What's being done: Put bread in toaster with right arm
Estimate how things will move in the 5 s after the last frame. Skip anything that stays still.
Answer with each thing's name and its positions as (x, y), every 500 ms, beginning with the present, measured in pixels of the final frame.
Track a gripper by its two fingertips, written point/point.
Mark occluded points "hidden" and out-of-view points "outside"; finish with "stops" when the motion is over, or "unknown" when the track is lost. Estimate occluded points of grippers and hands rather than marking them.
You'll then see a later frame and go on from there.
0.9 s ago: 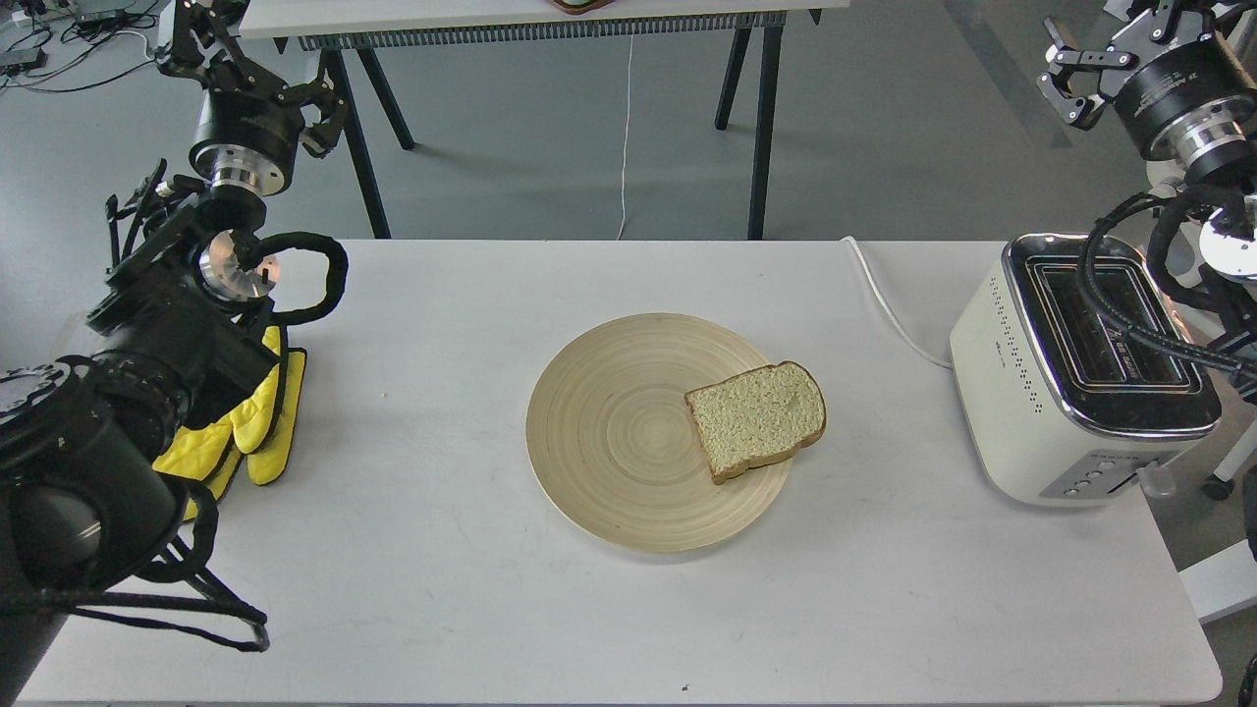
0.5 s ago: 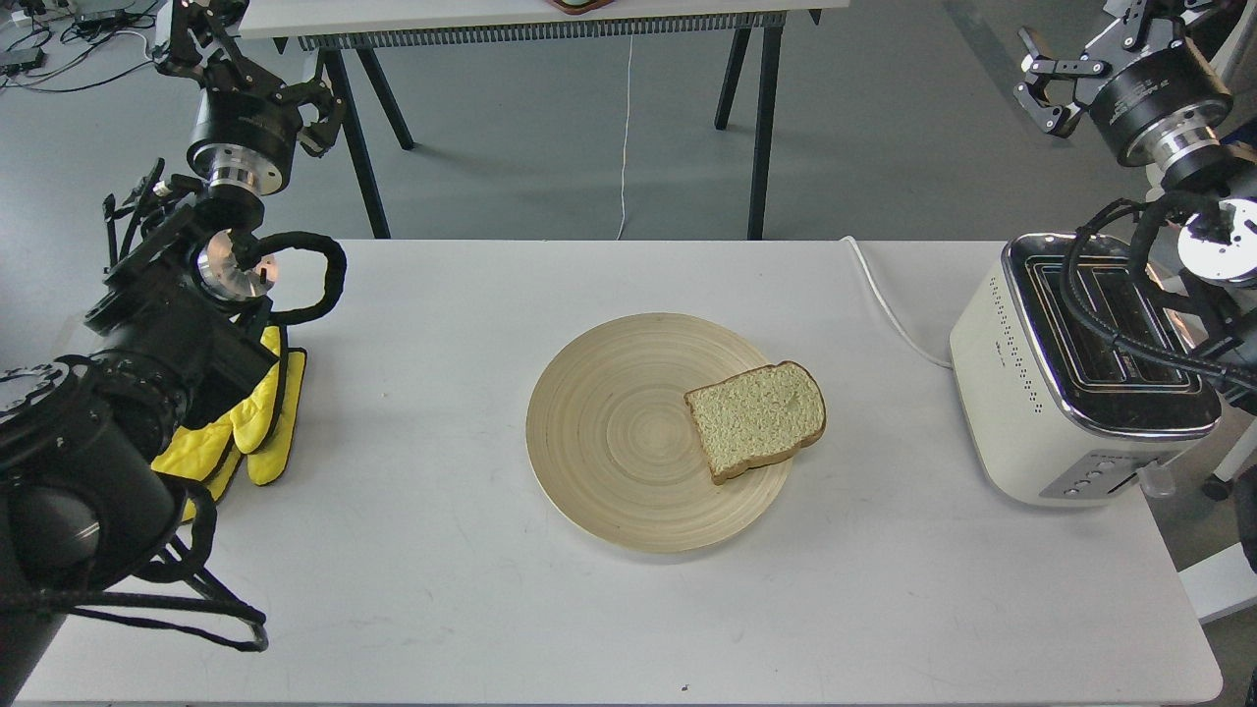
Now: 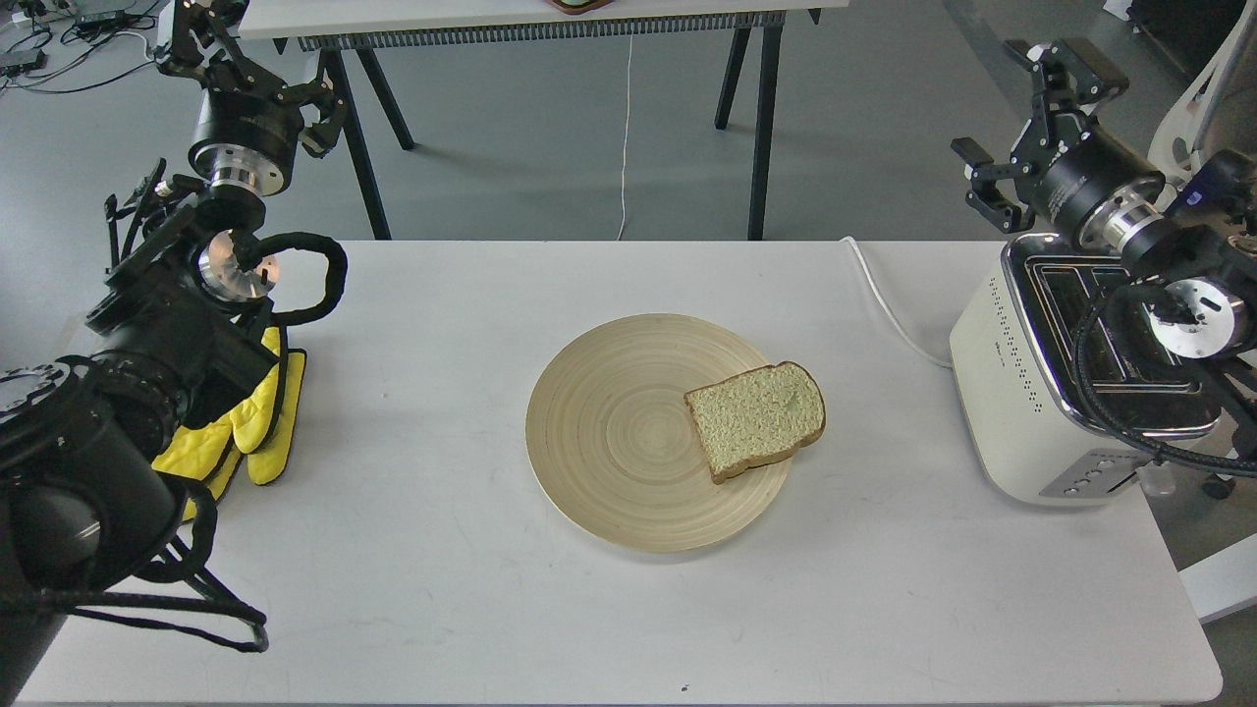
slice of bread: (754, 418) (754, 418) (754, 418) (754, 418) (751, 408) (862, 308) (1119, 213) (1149, 247) (1127, 287) (1104, 310) (1096, 320)
robot's right gripper: (991, 78)/(953, 165) (881, 296)/(906, 340) (822, 376)/(847, 404) (796, 386)/(814, 407) (796, 384)/(797, 385) (890, 281)/(890, 281) (1219, 131)/(1219, 132) (1194, 216)/(1194, 216) (1170, 247)/(1205, 260) (1119, 134)/(1163, 178) outside/(1047, 52)

